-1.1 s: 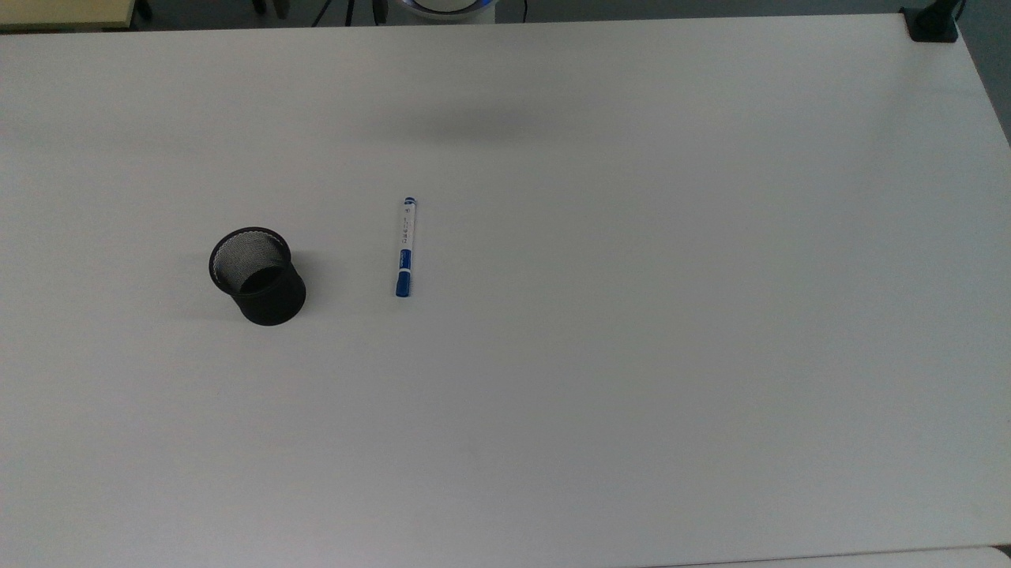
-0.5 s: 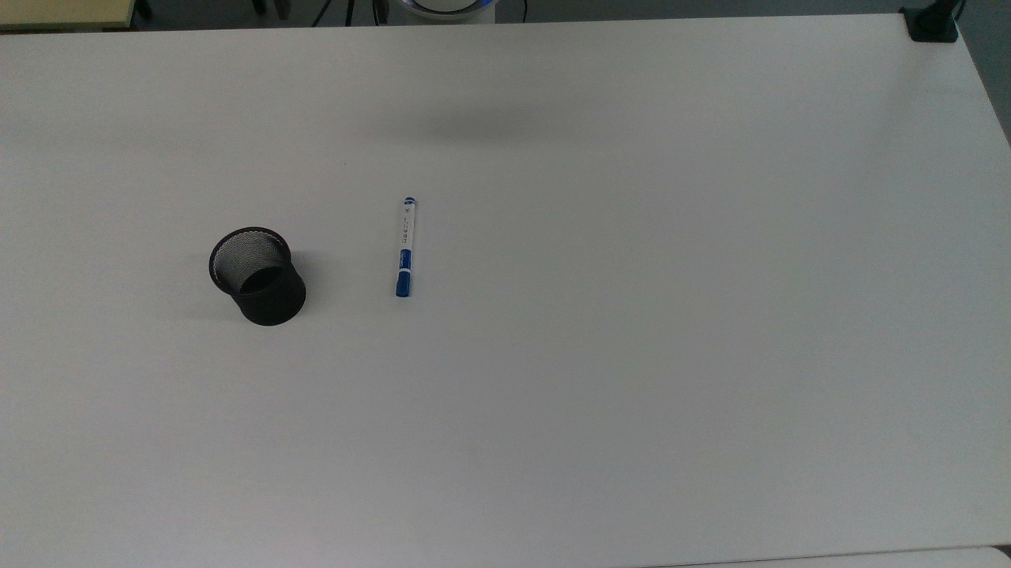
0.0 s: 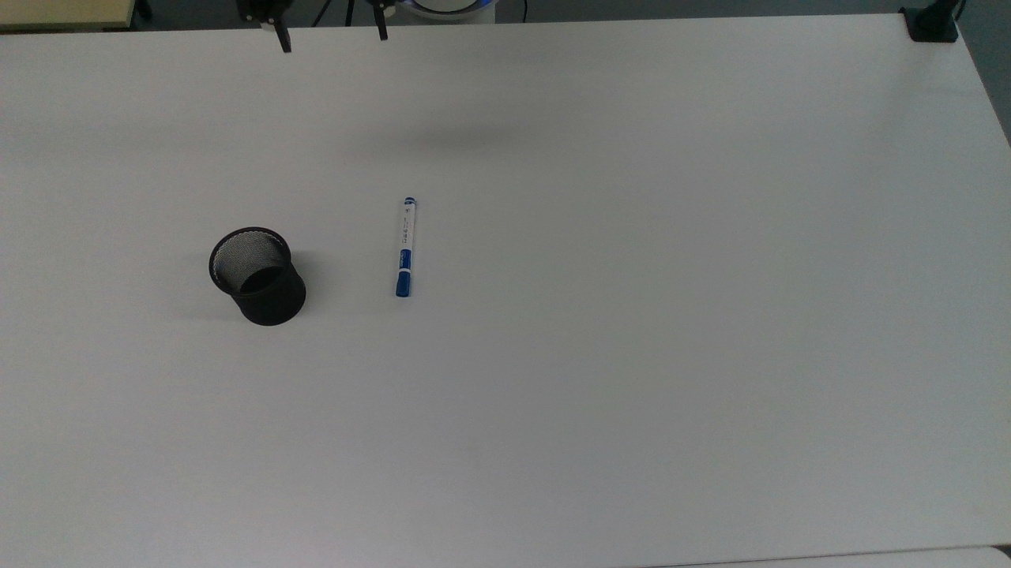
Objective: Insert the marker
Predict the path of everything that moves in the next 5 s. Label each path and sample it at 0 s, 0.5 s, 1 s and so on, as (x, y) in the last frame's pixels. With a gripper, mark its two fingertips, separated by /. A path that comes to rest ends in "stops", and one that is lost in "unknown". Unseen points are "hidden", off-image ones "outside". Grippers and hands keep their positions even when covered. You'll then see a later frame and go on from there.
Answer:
blue and white marker: (406, 248) (406, 248) (406, 248) (406, 248) (366, 234) (282, 235) (210, 250) (234, 275) (244, 283) stops
gripper: (290, 50)/(378, 39) (308, 182)/(387, 182) (353, 264)/(421, 269) (392, 288)/(419, 292) (366, 277)/(380, 280) (223, 243)/(239, 247) (168, 281)/(183, 285) (207, 301)/(221, 305) (177, 281)/(224, 293) (162, 219)/(242, 241) (222, 64)/(308, 81)

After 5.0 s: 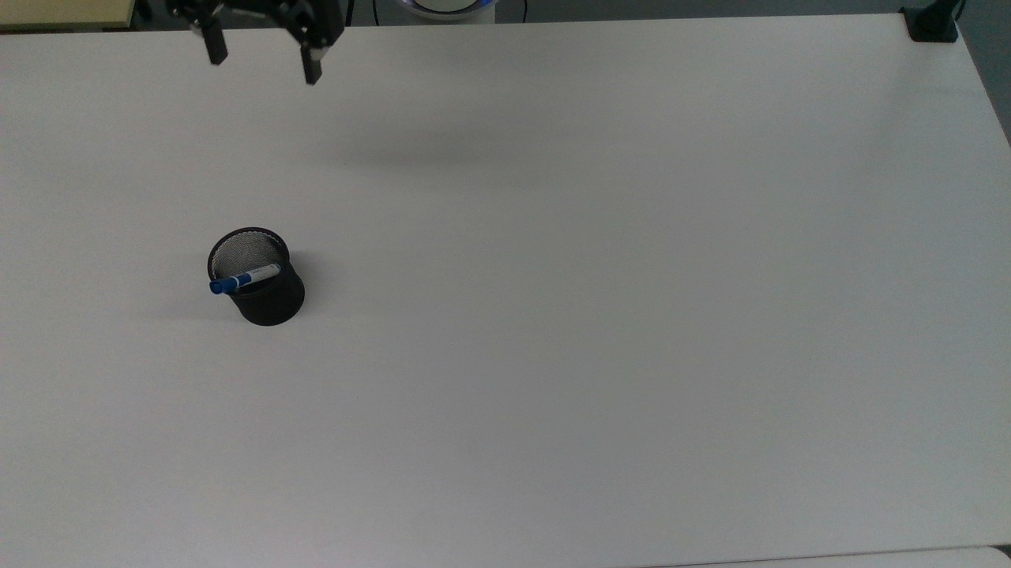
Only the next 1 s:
gripper: (223, 61)/(310, 78) outside/(372, 3) (276, 30)/(364, 39)

